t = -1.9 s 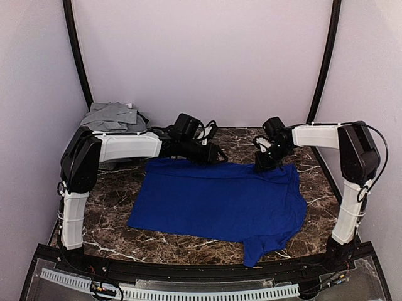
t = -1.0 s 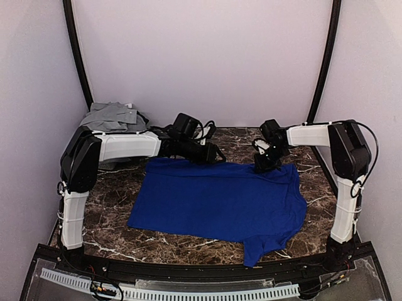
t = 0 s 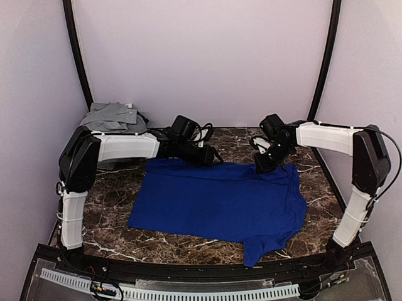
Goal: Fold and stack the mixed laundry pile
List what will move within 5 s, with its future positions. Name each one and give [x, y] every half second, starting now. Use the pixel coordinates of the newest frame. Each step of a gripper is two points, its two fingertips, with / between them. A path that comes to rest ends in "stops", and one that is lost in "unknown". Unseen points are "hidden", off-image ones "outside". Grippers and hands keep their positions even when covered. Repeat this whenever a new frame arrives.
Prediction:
robot's left gripper: [214, 164]/[223, 163] [213, 165]/[221, 164] [216, 166]/[224, 166] [251, 184]/[255, 188] [246, 181]/[251, 186] [245, 181]/[250, 185] [243, 180]/[248, 184] [238, 176]/[243, 180] [226, 168]/[232, 171] [218, 166]/[224, 169] [187, 160]/[199, 162]
robot's right gripper: [256, 173]/[256, 173] [243, 189]/[243, 189] [252, 182]/[262, 182] [273, 193]/[278, 195] [275, 200]/[280, 202] [276, 192]/[280, 194] [277, 192]/[280, 193] [278, 192]/[278, 192] [281, 194]/[281, 194] [280, 208]/[281, 209] [270, 173]/[289, 179]

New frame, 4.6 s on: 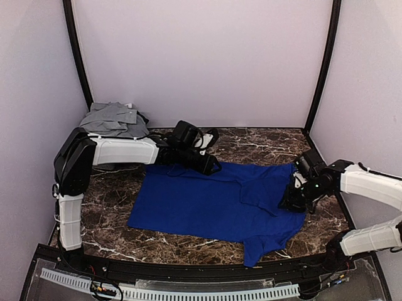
robot's left gripper: [213, 166]/[220, 169] [179, 157]/[191, 158] [161, 167]/[170, 168] [150, 168]/[159, 168] [147, 168]/[157, 167] [145, 167]/[155, 165] [144, 169]/[155, 168] [147, 172]/[152, 171] [148, 169]/[149, 169] [147, 174]/[148, 174] [147, 164]/[157, 163]
robot's right gripper: [278, 206]/[286, 209] [270, 172]/[288, 178] [258, 175]/[270, 177] [233, 175]/[241, 172] [235, 181]/[241, 179] [239, 182]/[239, 181] [242, 179]/[242, 179] [242, 179]/[242, 179] [243, 179]/[243, 179] [244, 184]/[245, 183] [244, 168]/[257, 164]

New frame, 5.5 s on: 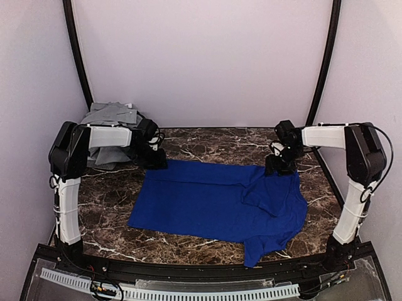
blue t-shirt: [222, 203] [218, 196] [215, 194] [214, 193] [214, 193] [214, 192] [213, 191] stops
robot's left gripper: [158, 168]/[167, 167] [151, 164]/[158, 163] [152, 156]/[165, 155] [163, 174]/[176, 176] [159, 159]/[173, 158] [157, 162]/[169, 160] [151, 161]/[164, 159] [148, 155]/[163, 152] [142, 178]/[158, 176] [130, 190]/[145, 186] [126, 194]/[142, 189]
robot's right gripper: [265, 174]/[278, 175] [260, 159]/[272, 160] [258, 138]/[271, 139] [255, 178]/[269, 179] [257, 160]/[270, 162] [257, 158]/[269, 159] [253, 149]/[264, 151] [262, 131]/[276, 134] [270, 181]/[284, 184] [275, 217]/[286, 220] [272, 216]/[280, 219]

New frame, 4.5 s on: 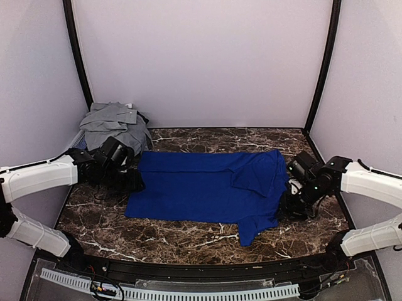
blue t-shirt: [213, 189] [213, 189] [213, 189] [213, 189] [214, 189] [214, 189] [215, 190] [217, 181] [216, 178] stops
robot's left gripper: [129, 190]/[145, 187] [126, 194]/[142, 190] [124, 198]/[140, 193] [119, 209]/[129, 204] [123, 215]/[130, 212] [128, 213]/[129, 213] [125, 209]/[125, 209] [130, 185]/[130, 185] [137, 175]/[137, 175] [137, 171]/[138, 171] [131, 175]/[142, 172]
robot's right gripper: [275, 217]/[286, 220] [272, 217]/[280, 219] [278, 222]/[279, 222] [284, 216]/[285, 216] [286, 216]/[286, 216] [287, 215]/[288, 215] [292, 209]/[292, 209] [292, 186]/[292, 186] [283, 168]/[283, 168] [279, 167]/[280, 167] [274, 166]/[281, 169]

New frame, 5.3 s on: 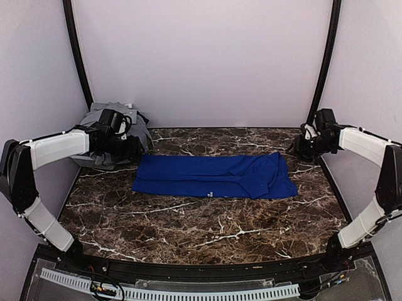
robot's left gripper: [131, 156]/[145, 151] [167, 173]/[180, 172] [167, 173]/[181, 172] [166, 173]/[180, 172] [166, 173]/[180, 172] [166, 173]/[180, 172] [165, 172]/[179, 172] [161, 171]/[176, 170] [159, 173]/[172, 173] [156, 183]/[165, 184] [148, 172]/[157, 171]
robot's right gripper: [286, 152]/[293, 157] [266, 184]/[274, 188] [257, 190]/[265, 196] [258, 192]/[268, 200] [257, 188]/[266, 194] [258, 176]/[259, 177] [246, 161]/[248, 162] [247, 150]/[255, 154] [250, 162]/[256, 164] [239, 180]/[242, 181] [233, 168]/[235, 169]

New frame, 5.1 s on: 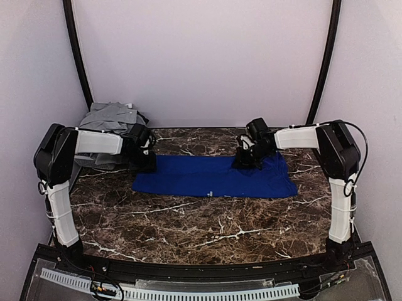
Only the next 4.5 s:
robot's left gripper: [147, 170]/[156, 169] [147, 165]/[158, 163] [149, 163]/[162, 161] [167, 151]/[180, 149] [202, 148]/[213, 145] [214, 153]/[224, 150] [215, 152]/[225, 149] [215, 155]/[225, 152] stops
robot's right gripper: [233, 166]/[235, 166] [250, 143]/[256, 145] [246, 157]/[254, 157] [244, 159]/[252, 157] [245, 157]/[248, 157] [245, 160]/[252, 158] [245, 161]/[250, 160] [243, 162]/[249, 160] [248, 162]/[248, 162] [253, 143]/[253, 143]

